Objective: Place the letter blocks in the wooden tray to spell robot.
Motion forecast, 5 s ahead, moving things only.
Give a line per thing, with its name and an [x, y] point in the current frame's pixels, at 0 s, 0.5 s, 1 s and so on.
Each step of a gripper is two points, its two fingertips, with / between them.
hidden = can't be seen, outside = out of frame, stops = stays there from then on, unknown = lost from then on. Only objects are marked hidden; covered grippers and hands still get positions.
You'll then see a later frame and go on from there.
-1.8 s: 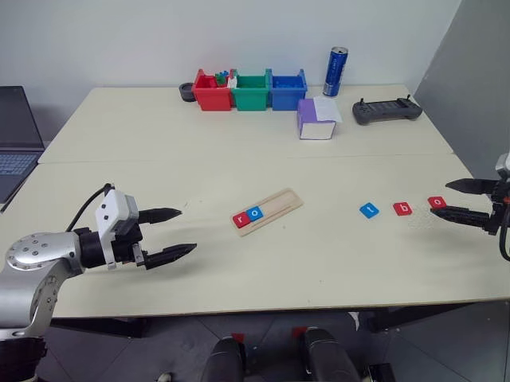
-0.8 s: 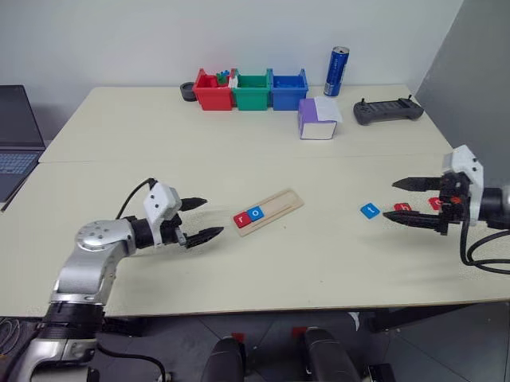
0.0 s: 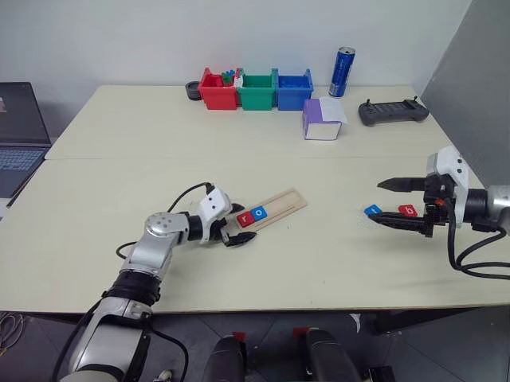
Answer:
wooden tray: [271, 212] [271, 212] [277, 232] [284, 245] [287, 250] stops
red letter r block: [245, 219] [245, 219] [249, 232] [253, 241] [255, 246] stops
blue letter o block: [258, 213] [258, 213] [265, 230] [271, 241] [273, 246] stops
left gripper: [245, 208]/[257, 233] [249, 207]/[262, 232] [255, 221]/[260, 249] [260, 231]/[262, 260] [263, 235]/[264, 264] [263, 236]/[265, 267] [249, 219]/[253, 253] [216, 201]/[226, 231] [196, 212]/[207, 242] [193, 229]/[201, 263] [193, 234]/[200, 270]
right gripper: [377, 185]/[367, 216] [359, 195]/[351, 225] [358, 198]/[351, 229] [357, 200]/[350, 231] [357, 201]/[350, 232] [358, 201]/[351, 232] [359, 201]/[352, 232] [359, 201]/[351, 231] [359, 201]/[351, 231] [365, 202]/[355, 230] [378, 203]/[363, 225]

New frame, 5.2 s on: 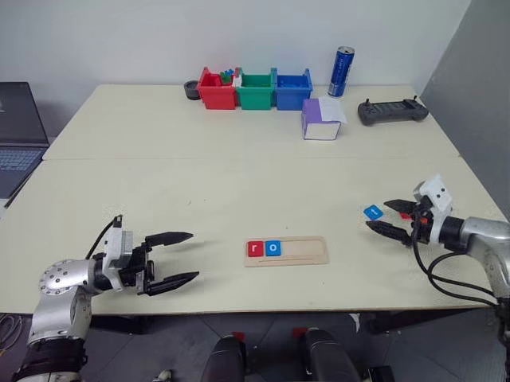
red letter b block: [407, 211] [407, 211] [407, 211] [407, 211] [406, 211] [404, 210] [404, 210] [404, 210] [402, 210] [399, 212] [380, 244]
left gripper: [194, 236]/[200, 272] [184, 247]/[189, 285] [171, 262]/[176, 298] [164, 254]/[171, 290] [177, 229]/[179, 270] [193, 219]/[193, 261] [192, 222]/[193, 265] [191, 225]/[191, 268] [187, 228]/[187, 271] [182, 227]/[184, 269] [181, 221]/[181, 262]
right gripper: [383, 203]/[366, 223] [397, 201]/[375, 216] [424, 206]/[395, 212] [424, 207]/[394, 213] [423, 208]/[393, 215] [422, 208]/[391, 216] [420, 207]/[389, 213] [415, 206]/[387, 212] [410, 206]/[385, 212] [407, 208]/[390, 213] [388, 242]/[371, 246]

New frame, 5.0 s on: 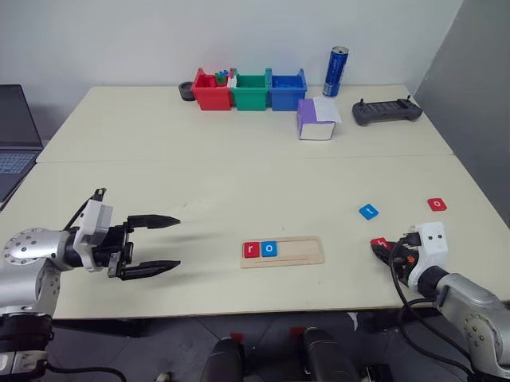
red letter b block: [380, 244] [366, 245] [367, 247] [368, 249] [367, 249] [363, 247] [347, 244] [318, 240] [292, 244] [281, 248] [281, 252]
red letter o block: [437, 205] [430, 205] [432, 205] [434, 206] [433, 205] [428, 204] [426, 203] hidden [433, 205] stops
right gripper: [388, 242]/[371, 246] [374, 243]/[356, 247] [372, 238]/[365, 255] [370, 234]/[373, 262] [368, 235]/[375, 264] [364, 237]/[369, 259] [350, 235]/[354, 252] [320, 231]/[325, 249] [295, 235]/[298, 252] [285, 239]/[286, 256] [284, 242]/[286, 260]

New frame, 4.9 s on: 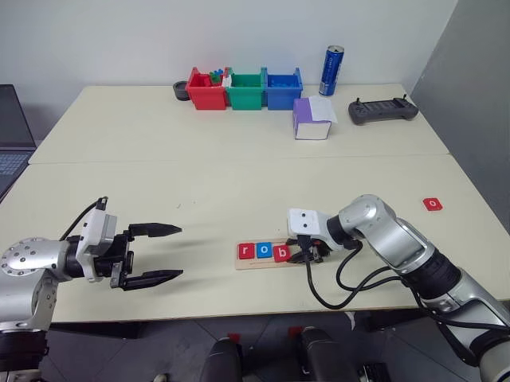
right gripper: [285, 243]/[287, 260] [281, 240]/[282, 258] [285, 239]/[286, 256] [282, 240]/[283, 257] [279, 239]/[280, 256] [279, 239]/[280, 256] [273, 233]/[275, 264] [269, 242]/[271, 269] [268, 248]/[268, 265] [266, 254]/[265, 261] [270, 255]/[268, 260]

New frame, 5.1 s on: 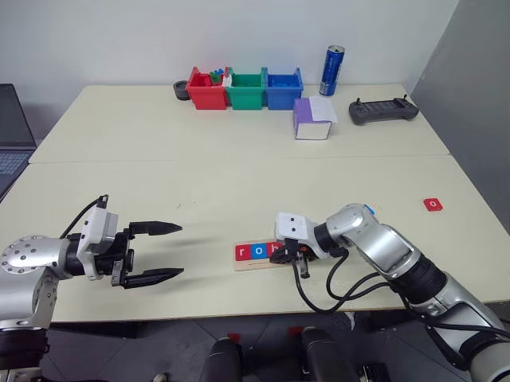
red letter o block: [433, 205] hidden hidden [435, 205] [432, 204] [432, 204] [432, 204] hidden hidden [401, 235] [391, 237]
left gripper: [182, 228]/[184, 269] [184, 228]/[186, 269] [187, 222]/[187, 263] [188, 221]/[188, 262] [188, 221]/[188, 262] [189, 223]/[189, 263] [189, 224]/[189, 264] [191, 224]/[191, 265] [195, 224]/[195, 265] [200, 224]/[200, 265] [211, 222]/[213, 263]
right gripper: [271, 255]/[269, 259] [310, 232]/[309, 235] [377, 209]/[364, 225] [453, 181]/[422, 193] [459, 193]/[429, 197] [457, 196]/[429, 200] [447, 198]/[424, 201] [433, 204]/[415, 206] [420, 216]/[405, 219] [407, 228]/[394, 232] [396, 232]/[383, 237]

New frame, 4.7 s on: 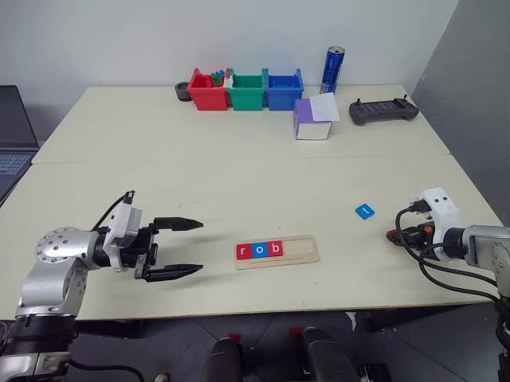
red letter o block: [395, 236] [389, 237] [382, 238] [381, 238] [380, 239] [381, 242] [382, 242] [381, 242] [380, 242] [366, 240] [330, 234]
left gripper: [204, 224]/[204, 266] [216, 220]/[218, 260] [229, 216]/[233, 255] [230, 216]/[235, 254] [230, 217]/[235, 255] [227, 220]/[232, 258] [224, 223]/[228, 261] [223, 226]/[227, 265] [222, 229]/[226, 268] stops
right gripper: [399, 232]/[386, 236] [393, 232]/[380, 237] [387, 233]/[374, 239] [385, 234]/[372, 239] [384, 234]/[367, 241] [390, 225]/[372, 242] [397, 221]/[389, 250] [388, 225]/[385, 252] [379, 230]/[381, 253] [360, 231]/[365, 251] [326, 225]/[330, 244]

